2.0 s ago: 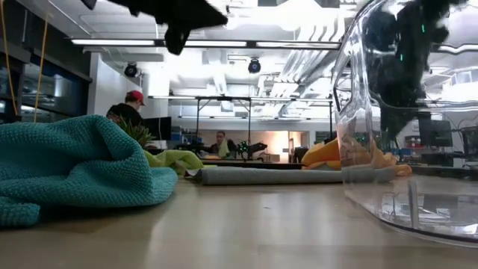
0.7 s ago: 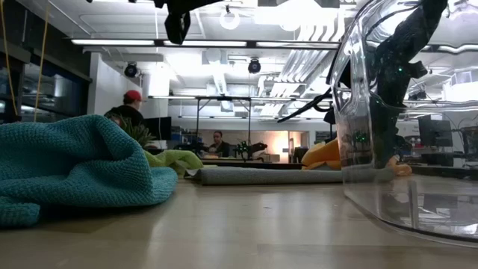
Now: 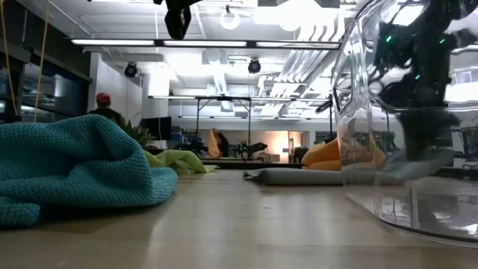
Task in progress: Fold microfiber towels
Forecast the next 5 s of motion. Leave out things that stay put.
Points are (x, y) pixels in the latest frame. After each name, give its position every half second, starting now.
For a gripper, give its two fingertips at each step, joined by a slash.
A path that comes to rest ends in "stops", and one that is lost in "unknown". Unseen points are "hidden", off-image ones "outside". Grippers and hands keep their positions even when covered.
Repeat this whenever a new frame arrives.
gray microfiber towel: (351, 173) (360, 165) (336, 160) (316, 163) (329, 165) (373, 161) (360, 161) (344, 158) (336, 155) (335, 153) (333, 151)
robot's left gripper: outside outside outside (213, 58)/(213, 58) (233, 137)/(233, 137) (254, 163)/(254, 163) (278, 179)/(278, 179) stops
robot's right gripper: (412, 159)/(412, 159) (391, 130)/(391, 130) (341, 129)/(341, 129) (319, 112)/(319, 112) (389, 135)/(389, 135) (391, 124)/(391, 124) (350, 128)/(350, 128) (319, 128)/(319, 128) (311, 131)/(312, 132) (290, 102)/(306, 125) (297, 97)/(316, 124)

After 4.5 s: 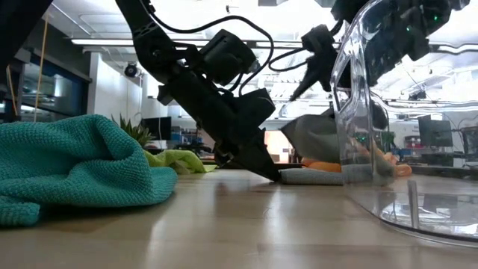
gray microfiber towel: (335, 153) (333, 151) (332, 149) (330, 159) (329, 169) (327, 170) (327, 170) (355, 171) (416, 173) (441, 172) (451, 172)
robot's left gripper: (277, 179)/(277, 179) (277, 179)/(277, 179) (277, 179)/(277, 179) (277, 179)/(277, 179) (263, 168)/(263, 168) (239, 93)/(239, 93) (214, 27)/(214, 27) (209, 6)/(209, 6) (208, 5)/(208, 5) (209, 8)/(209, 8) (209, 10)/(209, 9)
robot's right gripper: (290, 102)/(306, 125) (297, 97)/(316, 124) (291, 86)/(310, 115) (290, 93)/(308, 117) (317, 98)/(334, 112) (346, 142)/(366, 155) (315, 149)/(315, 150) (322, 180)/(322, 180) (435, 185)/(435, 185) outside (423, 133)/(423, 133)

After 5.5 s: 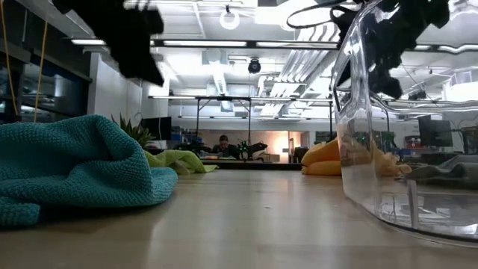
lime green microfiber towel: (166, 162) (166, 162) (166, 162) (166, 162) (164, 152) (180, 132) (214, 120) (202, 125) (196, 131) stops
robot's left gripper: (162, 91)/(162, 86) (132, 143)/(126, 142) (139, 148)/(130, 156) (141, 155)/(130, 163) (146, 155)/(145, 156) (201, 61)/(201, 61) (210, 41)/(210, 41) (202, 62)/(202, 62) (192, 67)/(192, 67) stops
robot's right gripper: (329, 91)/(338, 103) (328, 112)/(338, 124) (327, 114)/(337, 126) (327, 114)/(337, 125) (325, 113)/(336, 124) (310, 97)/(319, 112) (298, 80)/(304, 97) (266, 120)/(271, 131) (219, 133)/(228, 140) (221, 148)/(228, 149) (217, 156)/(224, 156)

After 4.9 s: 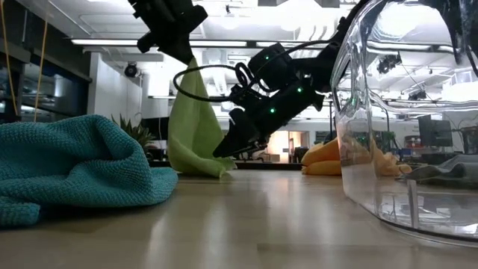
lime green microfiber towel: (197, 131) (197, 130) (201, 129) (202, 129) (202, 129) (201, 129) (201, 129) (201, 129) (201, 129) (205, 125) (221, 106)
robot's left gripper: (193, 66)/(193, 66) (195, 66)/(195, 66) (196, 66)/(196, 66) (196, 65)/(196, 65) (196, 65)/(196, 65) (196, 65)/(196, 65) (196, 65)/(196, 65) (196, 65)/(196, 65) (196, 65)/(196, 65) (192, 61)/(192, 61) (175, 28)/(175, 28)
robot's right gripper: (216, 156)/(222, 156) (212, 153)/(219, 153) (218, 169)/(223, 167) (219, 167)/(221, 167) (218, 164)/(220, 164) (217, 164)/(220, 164) (215, 161)/(222, 162) (219, 162)/(224, 161) (219, 160)/(222, 160) (224, 132)/(224, 132) (269, 50)/(269, 50)

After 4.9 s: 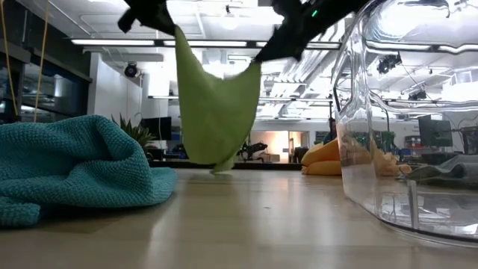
lime green microfiber towel: (217, 108) (236, 102) (248, 114) (239, 109) (231, 121) (233, 133) (243, 145) (251, 157) (255, 163) (260, 170) (261, 173)
robot's left gripper: (176, 34)/(176, 34) (184, 32)/(184, 32) (172, 61)/(172, 61) (162, 55)/(162, 55) (142, 75)/(142, 75) (95, 114)/(95, 114) (140, 126)/(140, 126) (149, 138)/(149, 138) (150, 151)/(150, 151) (148, 151)/(150, 152) (168, 90)/(171, 84)
robot's right gripper: (257, 61)/(257, 61) (297, 32)/(297, 32) (302, 39)/(302, 39) (302, 42)/(302, 42) (317, 62)/(317, 62) (347, 87)/(347, 87) (335, 116)/(335, 116) (332, 141)/(332, 141) (331, 146)/(331, 146) (326, 145)/(333, 147) (334, 135)/(354, 144)

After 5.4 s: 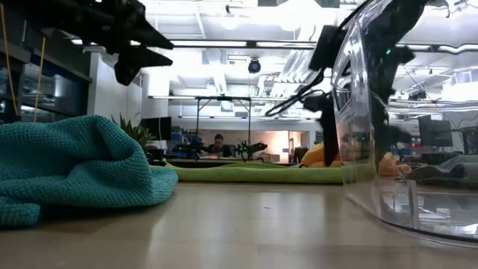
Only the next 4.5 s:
lime green microfiber towel: (261, 173) (261, 173) (261, 173) (291, 172) (320, 171) (321, 161) (297, 155) (288, 155) (288, 152) (285, 149)
robot's left gripper: (172, 63)/(173, 49) (172, 63)/(174, 50) (172, 64)/(174, 52) (173, 65)/(175, 53) (173, 64)/(175, 52) (173, 65)/(175, 53) (173, 65)/(175, 54) (176, 123)/(177, 122) (210, 173)/(210, 173) (220, 178)/(220, 178)
robot's right gripper: (327, 167)/(350, 175) (316, 177)/(340, 185) (317, 178)/(337, 184) (324, 186)/(327, 187) (366, 161)/(366, 161) (333, 130)/(333, 130) (284, 134)/(284, 134) (277, 132)/(277, 132) (275, 131)/(275, 131) (269, 122)/(269, 122)

